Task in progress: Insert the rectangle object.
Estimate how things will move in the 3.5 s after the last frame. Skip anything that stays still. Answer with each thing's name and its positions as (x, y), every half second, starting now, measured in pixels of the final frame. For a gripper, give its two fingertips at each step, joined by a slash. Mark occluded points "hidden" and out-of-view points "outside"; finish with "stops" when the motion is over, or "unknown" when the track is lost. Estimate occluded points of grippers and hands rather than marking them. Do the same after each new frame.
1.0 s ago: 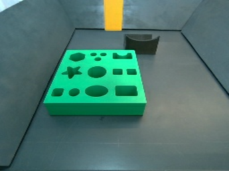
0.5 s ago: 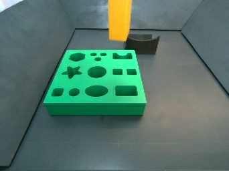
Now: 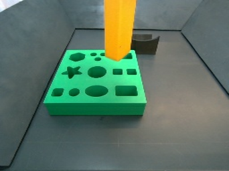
orange rectangular block: (120, 17) (118, 27) (120, 41) (123, 49) (127, 54) (130, 59) (127, 66) (122, 73)
robot gripper: outside (125, 14)/(116, 7) (123, 32)/(118, 24) (124, 42)/(121, 33) (127, 47)/(125, 38) (130, 52)/(129, 44) (125, 58)/(125, 49) (119, 64)/(120, 54)

